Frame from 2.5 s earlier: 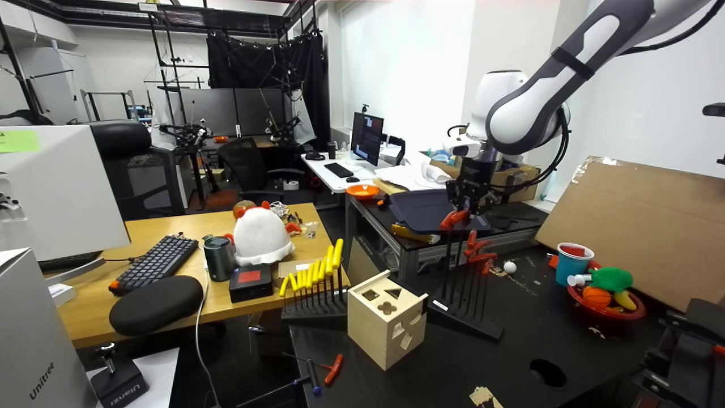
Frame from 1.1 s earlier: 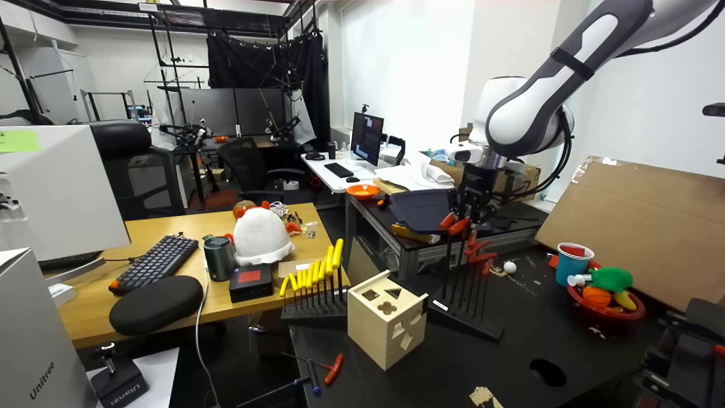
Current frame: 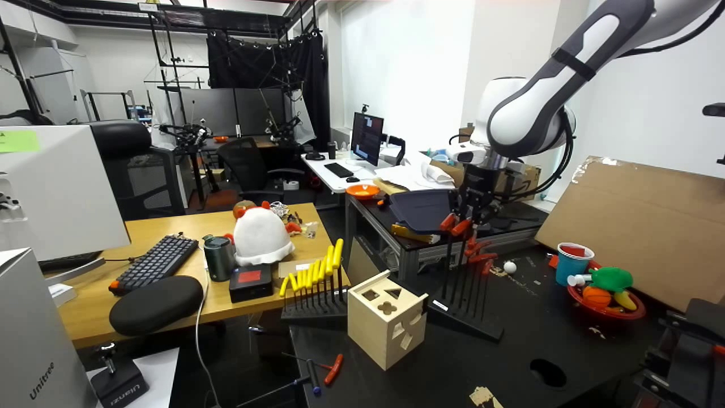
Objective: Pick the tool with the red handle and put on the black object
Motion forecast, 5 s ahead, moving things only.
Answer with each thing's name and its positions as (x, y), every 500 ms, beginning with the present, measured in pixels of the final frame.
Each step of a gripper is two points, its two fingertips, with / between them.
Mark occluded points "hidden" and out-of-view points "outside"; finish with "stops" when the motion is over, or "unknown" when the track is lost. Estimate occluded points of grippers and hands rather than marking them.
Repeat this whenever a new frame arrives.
gripper: (461, 230)/(468, 234) (459, 231)/(468, 234) (455, 228)/(474, 235) (452, 226)/(486, 239) (451, 219)/(483, 234) (446, 185)/(473, 200) (472, 155)/(495, 165) (480, 137)/(494, 145) (471, 133)/(466, 143) (468, 134)/(451, 146) (468, 138)/(449, 149)

